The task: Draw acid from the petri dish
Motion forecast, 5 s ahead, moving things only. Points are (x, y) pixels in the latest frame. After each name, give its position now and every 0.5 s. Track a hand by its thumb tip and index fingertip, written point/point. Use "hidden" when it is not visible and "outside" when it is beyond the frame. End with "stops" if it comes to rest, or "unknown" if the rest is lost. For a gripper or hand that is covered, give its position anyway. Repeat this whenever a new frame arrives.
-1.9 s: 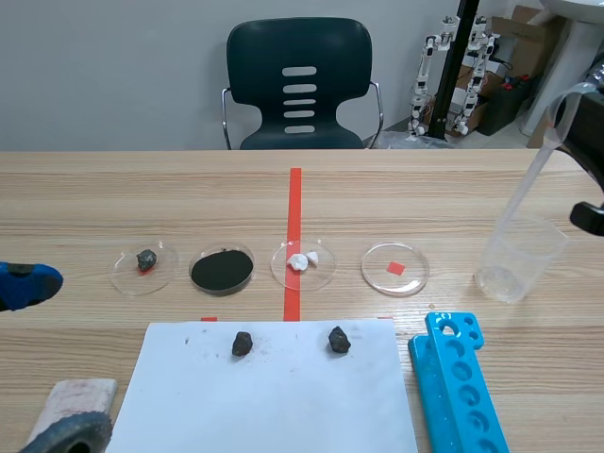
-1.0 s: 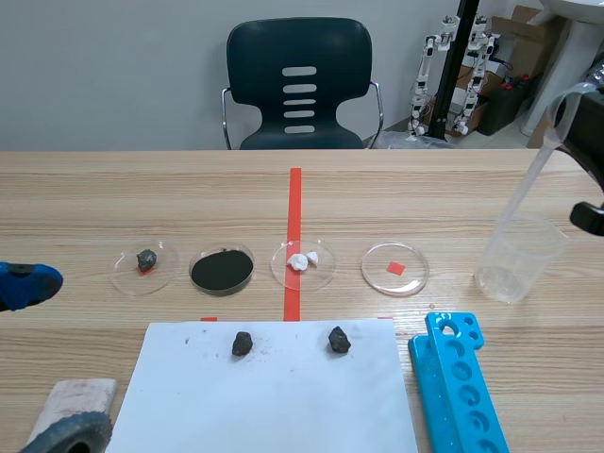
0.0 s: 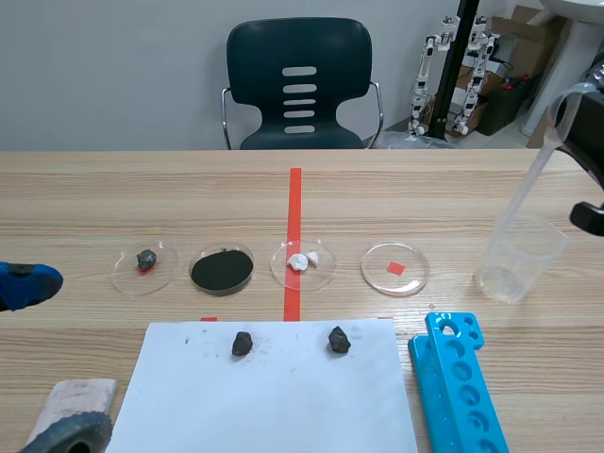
clear plastic dropper: (532, 174) (531, 168) (520, 155) (483, 160) (449, 188) (428, 213) (418, 228) (419, 232) (418, 237) stops
hand on the right: (572, 118)/(562, 107) (570, 113)/(560, 103) (555, 105)/(545, 96) (506, 122)/(499, 112) (462, 157)/(458, 146) (439, 184)/(435, 174) (428, 200)/(426, 191) (430, 203)/(427, 193) (429, 208)/(426, 198) stops
robot's right gripper: (576, 110) (581, 107) (550, 114) (504, 114) (459, 139) (435, 188) (430, 194) (431, 197) (430, 202) stops

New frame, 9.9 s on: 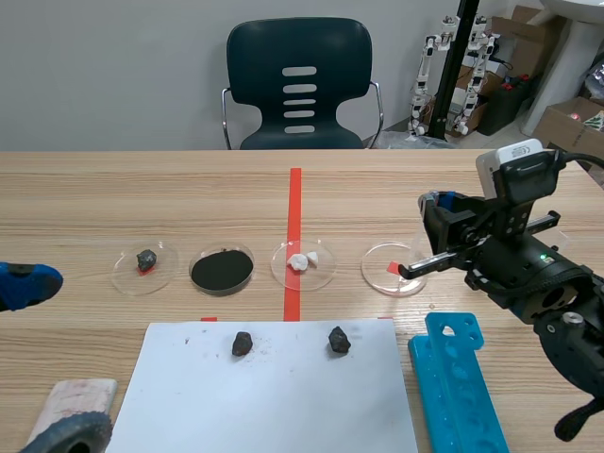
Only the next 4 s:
clear plastic dropper: (418, 239) (417, 236) (426, 222) (434, 208) (443, 194) stops
hand on the right: (428, 210)/(426, 200) (428, 207)/(425, 197) (437, 192)/(434, 182) (447, 178)/(443, 167) (457, 163)/(452, 152) stops
robot's right gripper: (431, 204) (430, 201) (440, 186) (454, 167) (461, 153) stops

